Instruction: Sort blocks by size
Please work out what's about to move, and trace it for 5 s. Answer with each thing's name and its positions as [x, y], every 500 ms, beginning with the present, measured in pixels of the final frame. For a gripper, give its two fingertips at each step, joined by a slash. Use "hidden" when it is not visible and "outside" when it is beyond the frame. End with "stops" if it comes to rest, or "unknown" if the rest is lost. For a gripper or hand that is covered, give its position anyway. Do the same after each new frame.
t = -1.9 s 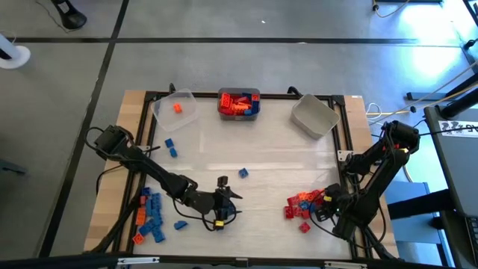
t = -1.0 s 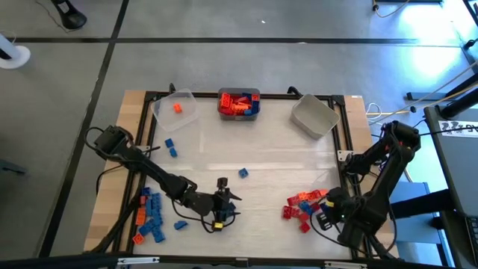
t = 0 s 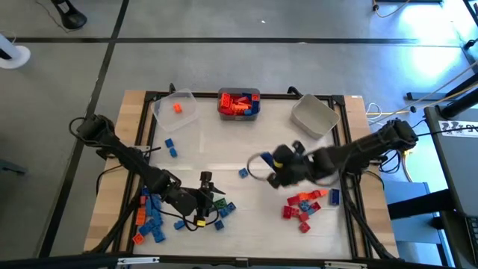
long dark blue brick: [268, 159] [252, 111] [249, 98] [246, 97] stops
robot's left gripper: [225, 194]/[223, 206] [226, 191]/[224, 203] [224, 183]/[224, 194] [224, 177]/[224, 188] [216, 180]/[216, 191] [197, 183]/[198, 194] [170, 192]/[176, 201] [157, 199]/[166, 204] [157, 201]/[166, 206] [159, 201]/[168, 207] [169, 195]/[176, 203]
robot's right gripper: [269, 161]/[272, 157] [254, 114]/[257, 111] [249, 99]/[252, 97] [244, 100]/[248, 97] [245, 115]/[250, 106] [254, 169]/[256, 156] [256, 200]/[257, 186] [254, 206]/[255, 193] stops

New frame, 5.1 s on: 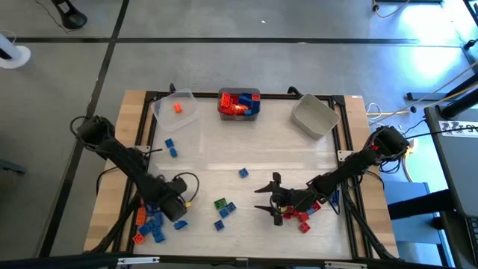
robot's left gripper: [174, 194]/[179, 202] [182, 188]/[185, 198] [178, 190]/[187, 195] [178, 191]/[188, 194] [179, 190]/[188, 193] [179, 191]/[189, 194] [185, 192]/[190, 197] [194, 182]/[195, 188] [216, 147]/[218, 153] [222, 114]/[225, 119] [225, 96]/[228, 100]
robot's right gripper: [254, 206]/[255, 193] [255, 206]/[255, 193] [255, 207]/[255, 193] [255, 207]/[255, 193] [255, 207]/[255, 193] [255, 207]/[255, 193] [255, 207]/[255, 193] [255, 207]/[255, 193] [255, 206]/[255, 193] [255, 204]/[255, 190] [254, 196]/[255, 183]

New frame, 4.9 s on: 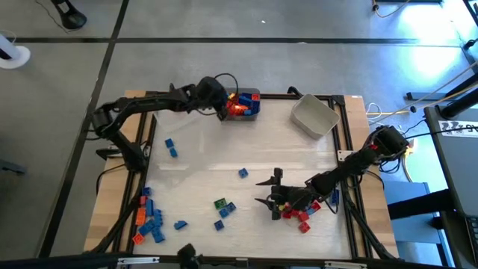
robot's left gripper: [223, 97]/[226, 102] [230, 95]/[234, 99] [231, 94]/[236, 101] [219, 111]/[223, 120] [192, 162]/[197, 172] [167, 200]/[175, 208] [155, 216]/[166, 219] [154, 219]/[165, 222] [154, 217]/[166, 220] [158, 218]/[168, 220] [163, 217]/[167, 219]

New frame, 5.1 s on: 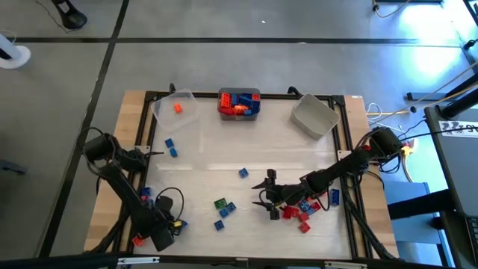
long blue brick: hidden hidden [220, 154] [231, 122] [233, 110] [235, 99] [235, 96] [233, 98] [231, 100] stops
robot's left gripper: [163, 217]/[167, 218] [178, 196]/[181, 198] [219, 157]/[222, 159] [230, 125]/[232, 128] [229, 106]/[232, 108] [232, 98]/[235, 100] [234, 96]/[237, 98] [229, 95]/[235, 99] [230, 97]/[236, 103] [217, 136]/[221, 145] [195, 176]/[200, 185]

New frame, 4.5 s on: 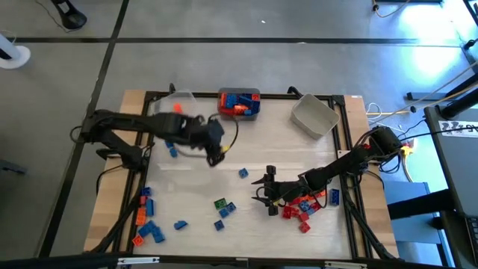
small blue brick: [156, 231] hidden hidden hidden [156, 231] [158, 231] hidden [163, 231] stops
robot's left gripper: [217, 136]/[221, 145] [195, 176]/[200, 185] [173, 209]/[178, 219] [156, 226]/[162, 234] [144, 233]/[152, 241] [144, 231]/[151, 239] [142, 225]/[148, 233] [147, 226]/[152, 234] [156, 219]/[161, 228] [147, 222]/[153, 230] [147, 224]/[153, 232]

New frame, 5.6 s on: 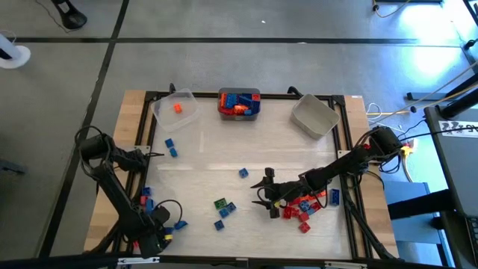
long blue brick: hidden hidden hidden [210, 169] [228, 137] [239, 106] [239, 92] [238, 88] [239, 91] stops
robot's left gripper: [150, 228]/[156, 235] [150, 230]/[154, 235] [161, 214]/[164, 220] [200, 174]/[203, 180] [234, 130]/[237, 136] [236, 104]/[239, 109] [237, 89]/[241, 93] [235, 89]/[239, 93] [236, 91]/[240, 95] [237, 91]/[243, 97] [236, 93]/[241, 100]

